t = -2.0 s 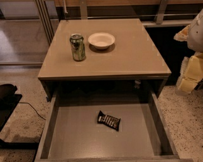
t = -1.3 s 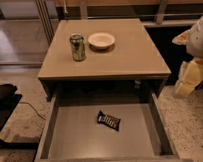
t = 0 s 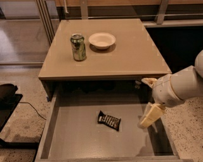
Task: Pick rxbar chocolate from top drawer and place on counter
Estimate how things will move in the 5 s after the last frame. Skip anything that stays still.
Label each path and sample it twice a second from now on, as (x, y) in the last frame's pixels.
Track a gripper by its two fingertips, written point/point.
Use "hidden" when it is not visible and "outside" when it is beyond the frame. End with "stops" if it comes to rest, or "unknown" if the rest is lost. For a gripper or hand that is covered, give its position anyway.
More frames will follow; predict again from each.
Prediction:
robot gripper with yellow fingers: (142, 80)/(140, 127) (136, 86)/(131, 129) (134, 89)/(126, 130) (128, 95)/(120, 135) (126, 99)/(116, 138) (125, 103)/(112, 139) (124, 106)/(109, 140) (121, 108)/(108, 138) (119, 110)/(107, 136) (116, 112)/(107, 133) (115, 113)/(107, 131)

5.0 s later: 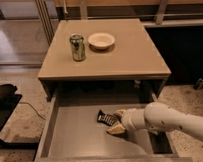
black rxbar chocolate bar: (109, 120) (108, 120) (108, 119) (112, 108) (120, 91) (126, 78) (131, 63) (131, 59) (132, 46) (132, 41) (128, 47)
robot gripper with yellow fingers: (115, 113)/(107, 131) (113, 115)/(109, 126) (113, 115)/(109, 126) (118, 103)/(114, 114) (125, 87)/(121, 98) (132, 73)/(128, 84) (137, 58)/(134, 69) (137, 55)/(133, 65) (137, 44)/(133, 53) (137, 40)/(133, 47) (133, 46)/(129, 52)

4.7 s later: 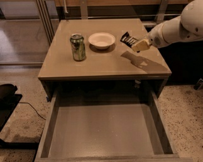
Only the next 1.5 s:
black rxbar chocolate bar: (131, 42) (127, 50) (126, 52) (127, 51)
robot gripper with yellow fingers: (135, 41)/(132, 48) (132, 49)/(128, 55) (131, 51)/(127, 57) (132, 50)/(128, 56)

